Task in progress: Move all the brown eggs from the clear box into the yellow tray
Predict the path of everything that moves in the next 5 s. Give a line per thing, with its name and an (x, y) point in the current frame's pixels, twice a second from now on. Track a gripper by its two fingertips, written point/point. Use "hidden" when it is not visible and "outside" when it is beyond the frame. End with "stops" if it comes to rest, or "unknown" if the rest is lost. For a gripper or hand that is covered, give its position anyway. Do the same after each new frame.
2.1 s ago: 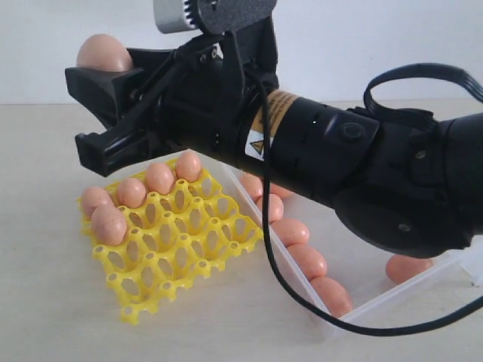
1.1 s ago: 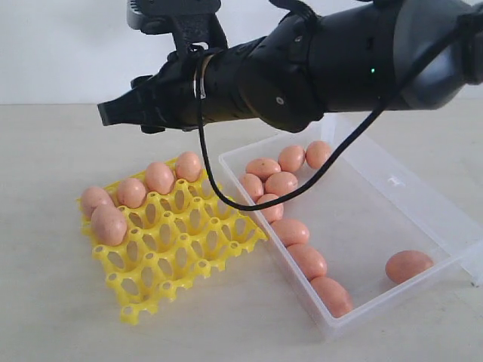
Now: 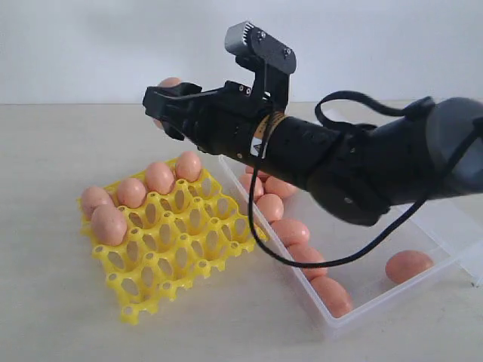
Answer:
brown egg: (171, 103) (137, 170) (139, 192) (134, 206) (140, 208) stops
robot's right gripper: (147, 98)/(176, 105) (114, 196)/(138, 192) (122, 195)/(145, 191) (117, 218)/(141, 203) (124, 222)/(147, 207) (120, 217)/(147, 201) (117, 180)/(141, 171) (143, 222)/(143, 222) (120, 165)/(121, 165) (259, 79)/(259, 79) (324, 230)/(338, 223)

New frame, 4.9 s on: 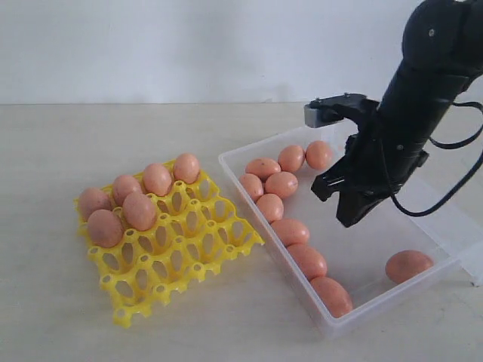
brown egg: (306, 262) (306, 262) (304, 263) (303, 250) (277, 180) (191, 123) (157, 152) (160, 179) (168, 189) (168, 191) (170, 197)
brown egg: (331, 297) (331, 297) (325, 298) (320, 299) stops
robot's right gripper: (343, 219)/(344, 219) (303, 244)/(325, 232) (294, 270)/(311, 258) (288, 273)/(302, 263) (279, 185)/(305, 181) (169, 123)/(201, 113) (122, 156)/(150, 155) (145, 187)/(170, 179) (156, 195)/(180, 185) (154, 196)/(179, 187) (148, 198)/(184, 185)

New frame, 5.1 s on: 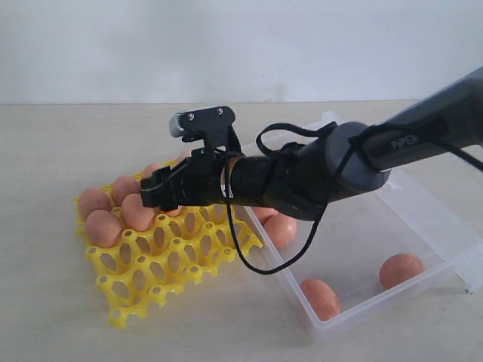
brown egg: (402, 271) (402, 271) (402, 271) (402, 271) (402, 271) (395, 274) (386, 255) (374, 237) (368, 229) stops
robot's right gripper: (145, 189)/(182, 176) (251, 117)/(251, 117) (385, 159)/(386, 159) (370, 209)/(380, 204) (369, 233)/(403, 226) (389, 282)/(424, 274) (375, 279)/(407, 270) (354, 250)/(386, 246) (347, 245)/(393, 237) (345, 239)/(391, 234) (349, 245)/(383, 223)

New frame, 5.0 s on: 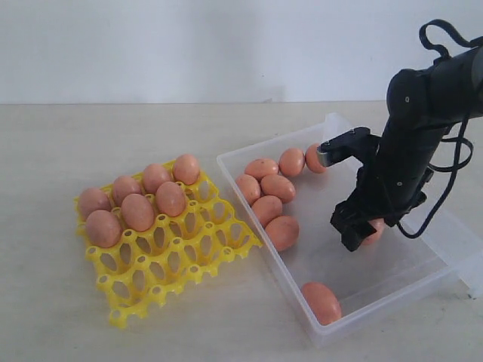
brown egg: (366, 229) (340, 217) (337, 217) (335, 215) hidden (147, 54) (165, 91) (192, 138) (203, 164) (200, 182) (196, 184)
robot's right gripper: (349, 245)/(383, 223) (325, 235)/(371, 233) (317, 207)/(345, 214) (316, 207)/(344, 213) (263, 113)/(292, 114) (165, 35)/(199, 52) (150, 51)/(178, 67) (176, 152)/(198, 158) (181, 156)/(205, 153) (184, 175)/(206, 171) (176, 175)/(199, 172)

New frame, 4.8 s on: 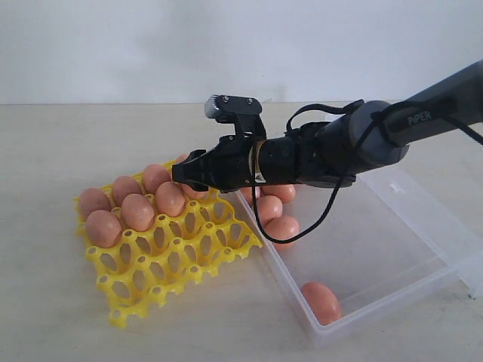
robot's right gripper: (177, 175)/(199, 172) (176, 174)/(199, 172) (166, 174)/(202, 169) (164, 170)/(204, 163) (155, 120)/(196, 109) (242, 23)/(243, 23) (430, 90)/(430, 90) (336, 248)/(368, 243) (306, 276)/(332, 261) (305, 288)/(332, 273) (305, 304)/(326, 294)

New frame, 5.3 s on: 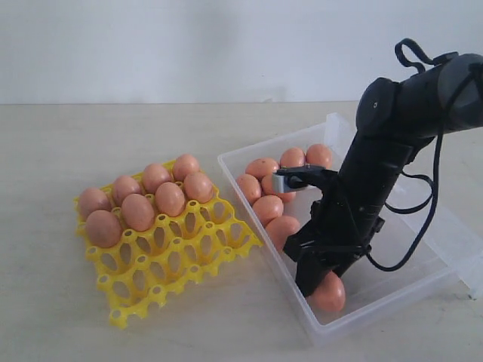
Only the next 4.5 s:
brown egg: (325, 291) (300, 206) (262, 132) hidden hidden hidden (89, 248) (109, 247) (114, 253) (116, 254)
robot's right gripper: (302, 292)/(323, 282) (285, 186)/(310, 179) (238, 119)/(266, 114) (69, 111)/(107, 88) (51, 166)/(91, 159) (26, 190)/(60, 181) (70, 252)/(93, 229) (88, 252)/(108, 225) (88, 256)/(116, 221) (58, 215)/(95, 184)

